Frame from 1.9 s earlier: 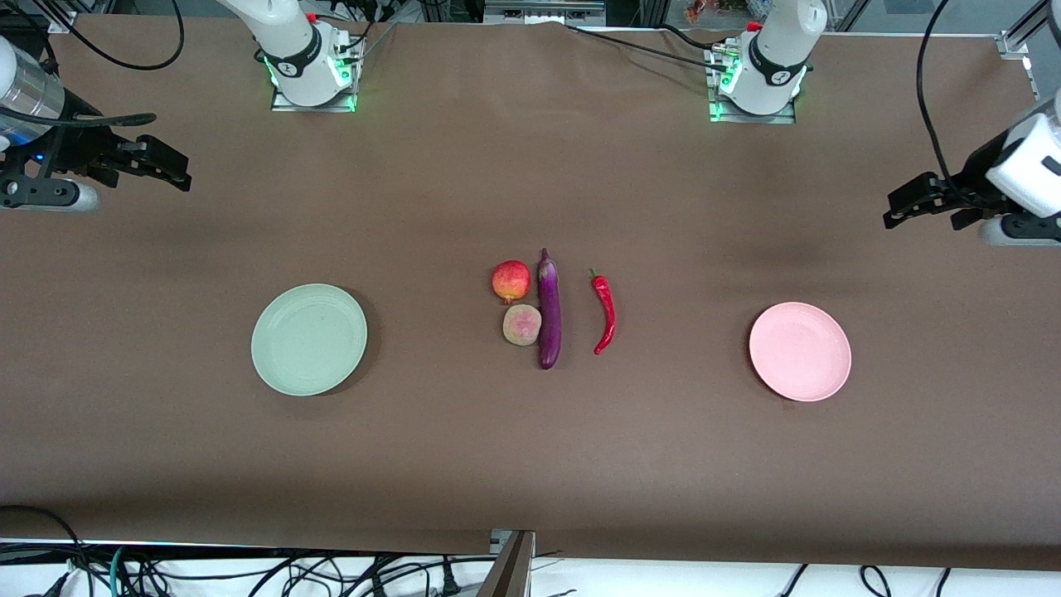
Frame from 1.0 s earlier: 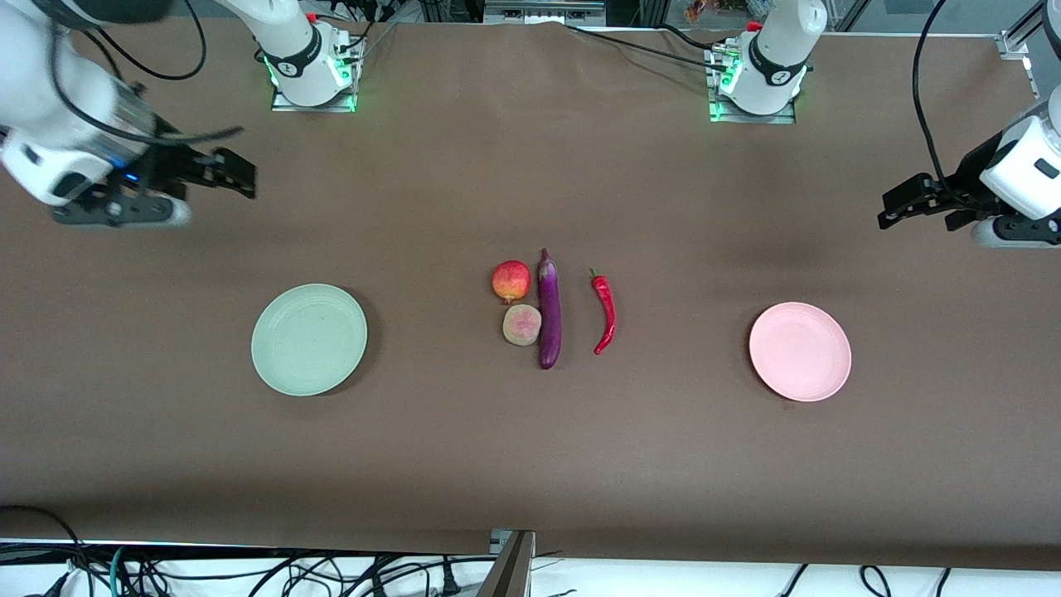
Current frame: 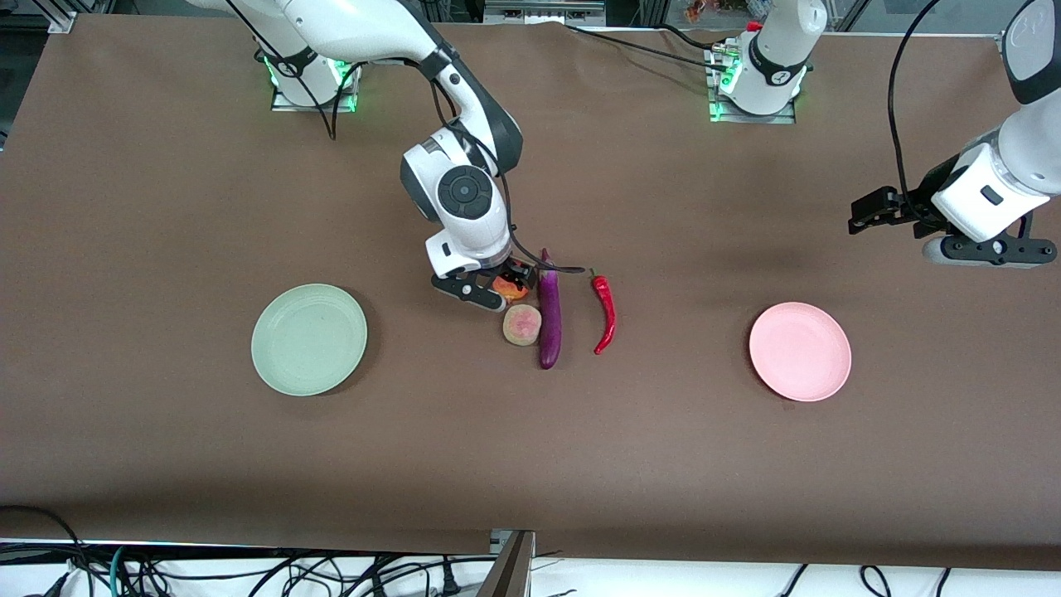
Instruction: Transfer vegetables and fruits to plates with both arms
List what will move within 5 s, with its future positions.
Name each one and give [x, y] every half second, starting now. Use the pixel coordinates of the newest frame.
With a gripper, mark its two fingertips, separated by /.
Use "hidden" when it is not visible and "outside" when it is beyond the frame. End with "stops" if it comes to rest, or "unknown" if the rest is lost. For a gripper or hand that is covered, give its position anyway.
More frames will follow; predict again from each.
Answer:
red pomegranate: [511, 280] [511, 280] [499, 279] [434, 284] [310, 315] [279, 327] [275, 332] hidden [275, 332] stops
pale pink peach: [522, 325] [522, 325] [522, 325] [522, 325] [522, 325] [522, 325] [522, 325] [522, 325] [522, 325] [493, 326] [459, 326]
red chili pepper: [605, 312] [605, 312] [605, 312] [605, 312] [605, 312] [605, 312] [608, 311] [650, 313] [760, 324] [781, 332] [789, 340]
robot's left gripper: [851, 228]/[911, 231] [853, 228]/[913, 231] [853, 228]/[913, 231] [803, 218]/[860, 224] [658, 269]/[703, 274] [588, 292]/[629, 294] [595, 300]/[611, 299] [635, 290]/[643, 290] [763, 312]/[772, 312] [795, 336]/[804, 337] [790, 338]/[827, 342]
robot's right gripper: [477, 270]/[518, 286] [489, 271]/[529, 286] [493, 275]/[525, 287] [406, 264]/[446, 273] [266, 311]/[306, 315] [257, 328]/[301, 334] [276, 323]/[322, 334] [397, 313]/[439, 332] [489, 311]/[528, 327] [500, 315]/[540, 328] [501, 321]/[531, 331]

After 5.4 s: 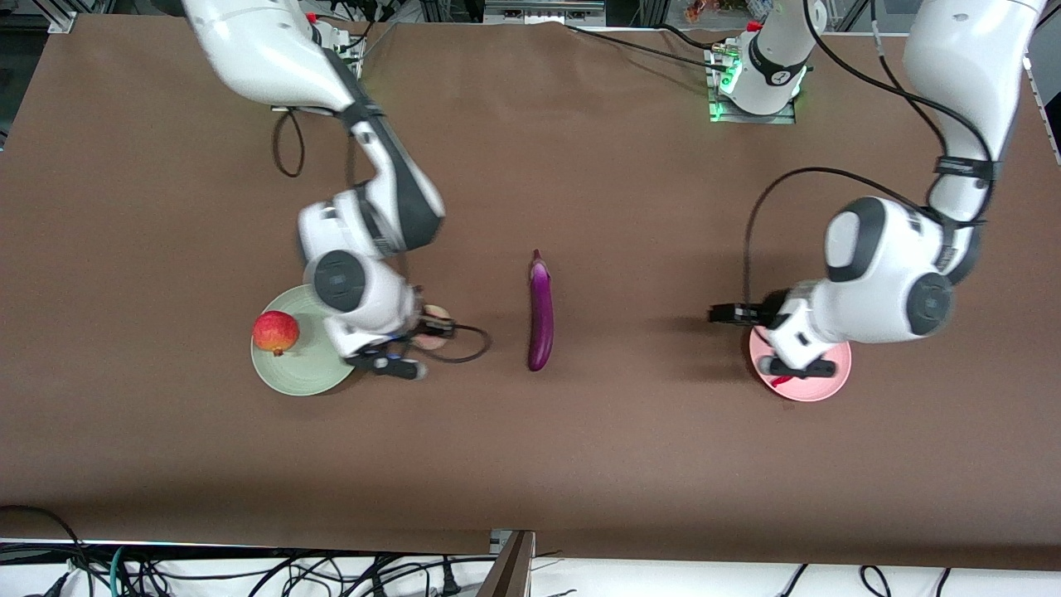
pale pink peach: [429, 327] [366, 330] [326, 328] stops
long purple eggplant: [540, 312] [540, 312] [542, 312] [541, 315] [537, 320] [537, 320] [537, 322] [551, 326] [642, 310] [778, 325] [801, 327]
robot's left gripper: [710, 316]/[752, 319] [557, 298]/[600, 300] [535, 305]/[571, 307] [543, 310]/[555, 310] [529, 314]/[552, 313] [522, 317]/[549, 316] [517, 317]/[542, 315] [531, 325]/[548, 323] [633, 302]/[650, 300] [781, 322]/[798, 319] [809, 322]/[825, 320]
robot's right gripper: [409, 325]/[444, 332] [316, 329]/[351, 333] [293, 330]/[339, 334] [240, 298]/[295, 304] [158, 206]/[220, 210] [137, 210]/[199, 214] [128, 213]/[191, 216] [120, 214]/[184, 216] stops

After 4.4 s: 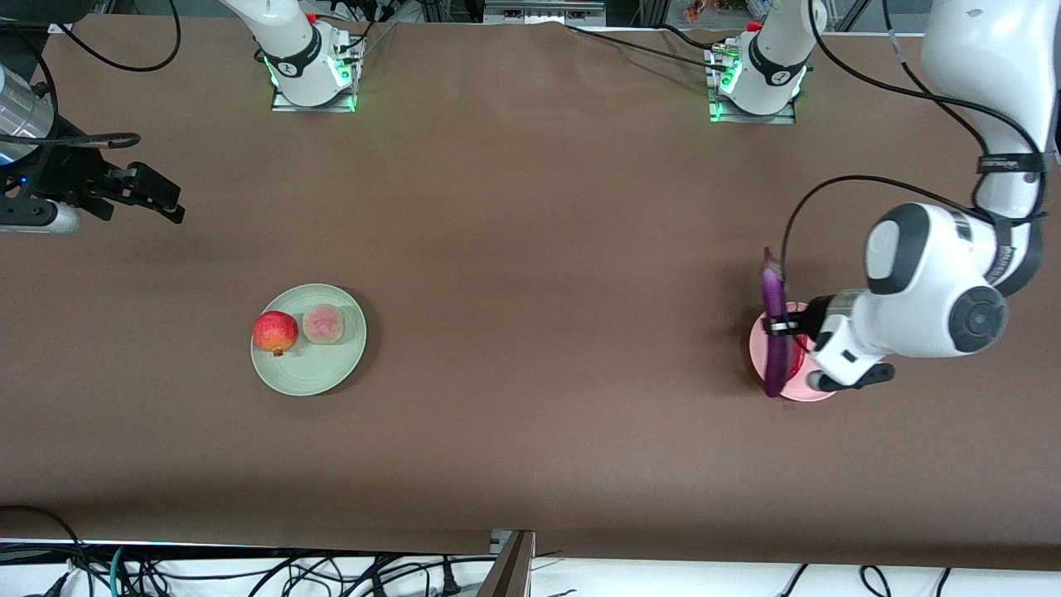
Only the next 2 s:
long purple eggplant: [774, 325] [798, 327] [816, 329] stops
robot's left gripper: [766, 323]/[782, 320] [811, 321]/[827, 319] [803, 330]/[835, 327] [843, 342]/[895, 337] [906, 246]/[972, 238]

